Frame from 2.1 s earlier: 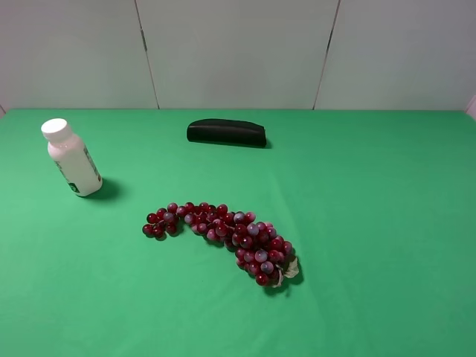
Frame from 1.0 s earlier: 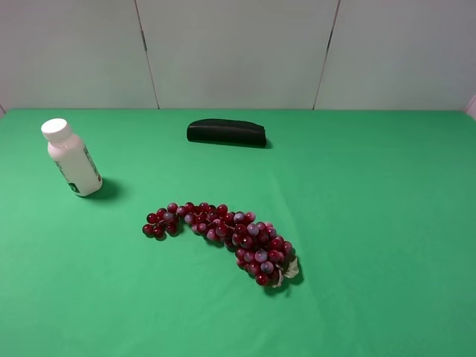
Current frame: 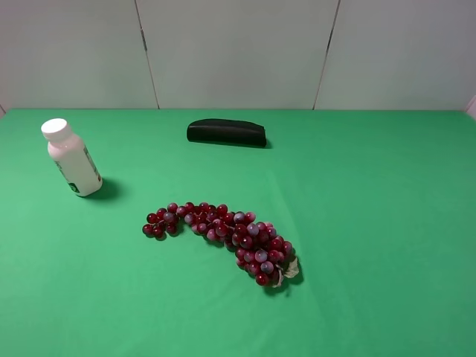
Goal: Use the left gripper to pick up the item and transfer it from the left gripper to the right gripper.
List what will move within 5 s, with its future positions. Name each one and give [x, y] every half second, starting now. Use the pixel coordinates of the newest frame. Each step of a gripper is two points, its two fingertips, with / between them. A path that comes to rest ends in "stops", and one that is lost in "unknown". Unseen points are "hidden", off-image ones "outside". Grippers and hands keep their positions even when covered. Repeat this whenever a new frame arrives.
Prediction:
white plastic bottle: [74, 159] [74, 159] [74, 159] [74, 159] [74, 159] [74, 159] [74, 159] [72, 160] [66, 156] [60, 150] [58, 142]
left gripper: outside outside outside outside outside [22, 154]/[86, 149] [35, 156]/[88, 153] [44, 156]/[85, 153] [40, 151]/[80, 148] [33, 145]/[74, 142] [28, 137]/[71, 132]

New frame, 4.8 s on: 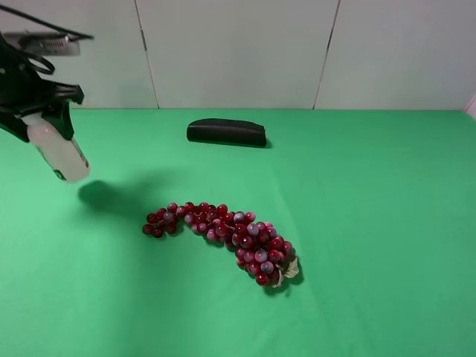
white plastic bottle: [57, 147] [60, 134] [63, 120] [132, 123] [200, 125] [246, 122] [271, 114] [280, 120] stops
left gripper: [28, 141]/[71, 138] [29, 130]/[72, 122] [29, 118]/[74, 106] [99, 122]/[139, 103] [169, 126]/[204, 101] [215, 123]/[248, 94] [238, 117]/[270, 81] [247, 121]/[278, 86] stops
right gripper: outside outside outside outside outside outside outside outside [388, 170]/[448, 123] [338, 159]/[389, 103] [297, 142]/[344, 85]

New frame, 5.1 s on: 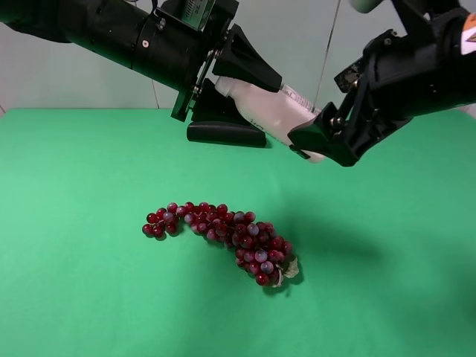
left gripper: [249, 121]/[280, 86] [249, 122]/[280, 87] [250, 123]/[281, 87] [249, 123]/[281, 88] [249, 125]/[283, 80] [248, 126]/[286, 70] [248, 127]/[289, 60] [229, 118]/[266, 54] [177, 80]/[210, 19] [60, 50]/[111, 17] outside
right gripper: [289, 138]/[336, 82] [274, 149]/[324, 91] [258, 160]/[311, 100] [262, 153]/[303, 107] [264, 152]/[302, 109] [265, 154]/[302, 111] stops

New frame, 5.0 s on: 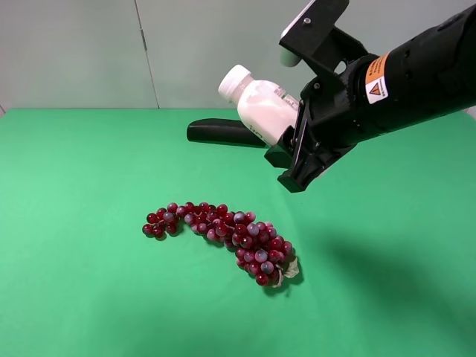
white plastic bottle: [277, 122] [277, 122] [277, 123] [281, 125] [302, 135] [322, 145] [334, 157] [346, 169] [354, 180] [351, 187] [348, 193]
right gripper: [266, 156]/[303, 112] [265, 156]/[303, 112] [266, 158]/[303, 114] [265, 159]/[303, 116] [287, 162]/[323, 125] [307, 168]/[340, 136] [318, 178]/[349, 151] [330, 188]/[358, 166] [338, 196]/[365, 178] [335, 200]/[367, 181] [331, 203]/[368, 184]

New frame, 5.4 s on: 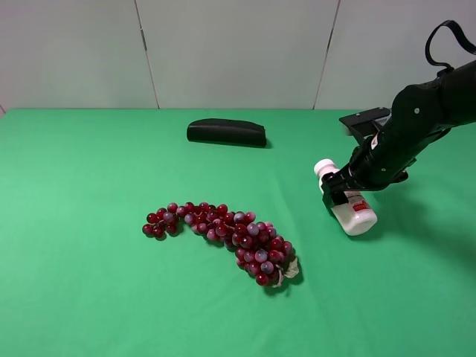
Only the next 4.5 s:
right gripper: [329, 206]/[370, 187] [339, 194]/[382, 173] [363, 179]/[416, 161] [399, 170]/[462, 154] [451, 202]/[473, 181] outside outside outside outside outside

